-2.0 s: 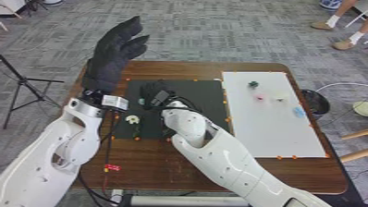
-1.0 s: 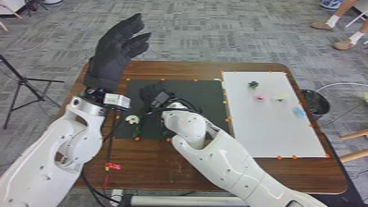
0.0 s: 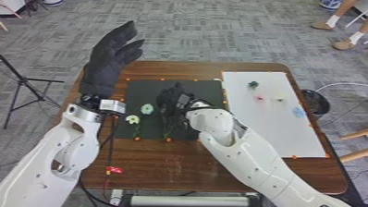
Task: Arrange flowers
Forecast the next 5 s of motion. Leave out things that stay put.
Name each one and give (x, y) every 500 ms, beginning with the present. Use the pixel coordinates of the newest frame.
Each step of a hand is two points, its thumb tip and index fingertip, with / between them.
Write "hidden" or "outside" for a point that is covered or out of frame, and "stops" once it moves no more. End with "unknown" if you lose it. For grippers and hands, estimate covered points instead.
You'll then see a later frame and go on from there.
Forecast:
pale teal flower: (147, 109) (147, 109) (147, 109) (147, 109) (146, 109) (143, 109) (139, 108) stops
right robot hand: (160, 113)/(157, 100) (163, 116)/(159, 102) (160, 118)/(157, 104) (160, 119)/(156, 105) (158, 121)/(154, 106) (154, 122)/(150, 107) (150, 121)/(146, 107) (150, 121)/(146, 107) (158, 121)/(154, 107) (159, 127)/(151, 114) (157, 135)/(146, 121)

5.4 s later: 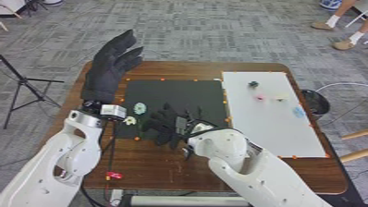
left robot hand: (143, 47)/(132, 30) (143, 47)/(133, 30) (144, 47)/(134, 29) (142, 49)/(131, 31) (128, 65)/(117, 48) (120, 87)/(111, 72) (113, 95)/(103, 81) (104, 108)/(94, 95) stops
right robot hand: (156, 142)/(143, 128) (157, 144)/(145, 130) (151, 147)/(141, 132) (156, 140)/(145, 124) (185, 117)/(170, 102) (186, 135)/(173, 124) (189, 151)/(175, 143) (183, 162)/(168, 153) (180, 159)/(167, 149) (177, 152)/(166, 143) (180, 148)/(169, 138)

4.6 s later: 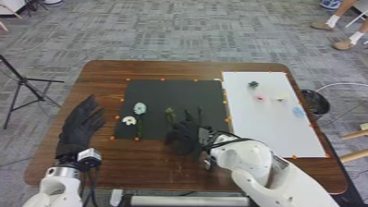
right robot hand: (177, 151)/(166, 141) (181, 148)/(170, 138) (186, 145)/(174, 134) (186, 137)/(181, 131) (192, 131)/(188, 122) (192, 134)/(188, 126) (191, 135)/(187, 125) (189, 133)/(184, 119) (184, 132)/(180, 116) (182, 130)/(177, 115) (180, 128)/(176, 113)

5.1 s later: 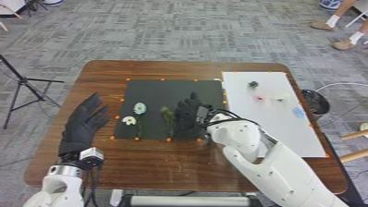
light blue flower: (298, 112) (298, 112) (298, 112) (298, 112) (298, 112) (298, 112) (298, 112) (282, 108) (243, 97) (205, 87) (182, 81)
left robot hand: (107, 106)/(97, 93) (107, 106)/(97, 92) (109, 106)/(99, 92) (111, 105)/(101, 91) (113, 105)/(103, 91) (115, 103)/(106, 90) (116, 102)/(107, 89) (115, 102)/(105, 89) (112, 104)/(102, 91) (109, 106)/(99, 92) (108, 105)/(98, 91)
right robot hand: (180, 128)/(175, 113) (182, 124)/(178, 109) (207, 117)/(207, 103) (246, 109)/(254, 93) (285, 102)/(302, 84) (291, 110)/(303, 93) (291, 117)/(301, 100) (275, 115)/(283, 102) (239, 104)/(243, 91) (203, 93)/(203, 81) (176, 92)/(173, 79)

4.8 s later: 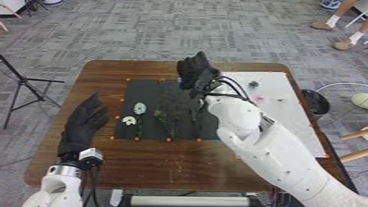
light blue flower: (182, 81) hidden hidden hidden (152, 112) (152, 115) stops
left robot hand: (107, 107)/(97, 93) (109, 102)/(99, 89) (112, 98)/(101, 84) (114, 96)/(104, 82) (114, 95)/(104, 82) (114, 96)/(104, 83) (111, 101)/(101, 87) (107, 108)/(97, 95) (107, 114)/(97, 100) (107, 113)/(98, 99) (109, 110)/(101, 96)
right robot hand: (181, 87)/(179, 74) (169, 100)/(165, 86) (156, 112)/(151, 98) (152, 118)/(145, 103) (152, 118)/(146, 100) (157, 111)/(153, 91) (181, 98)/(181, 74) (221, 89)/(224, 64) (241, 96)/(246, 76) (251, 99)/(253, 81) (252, 101)/(251, 85)

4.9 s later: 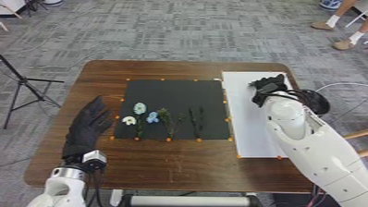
pink flower: hidden hidden (182, 88) (176, 104) (175, 111) (176, 114) stops
right robot hand: (254, 101)/(253, 86) (242, 98)/(242, 84) (193, 94)/(191, 81) (175, 109)/(173, 96) (173, 116)/(170, 102) (171, 113)/(173, 96) (216, 100)/(221, 79) (262, 95)/(269, 75) (272, 97)/(277, 79) (271, 98)/(272, 83) (270, 98)/(270, 85)

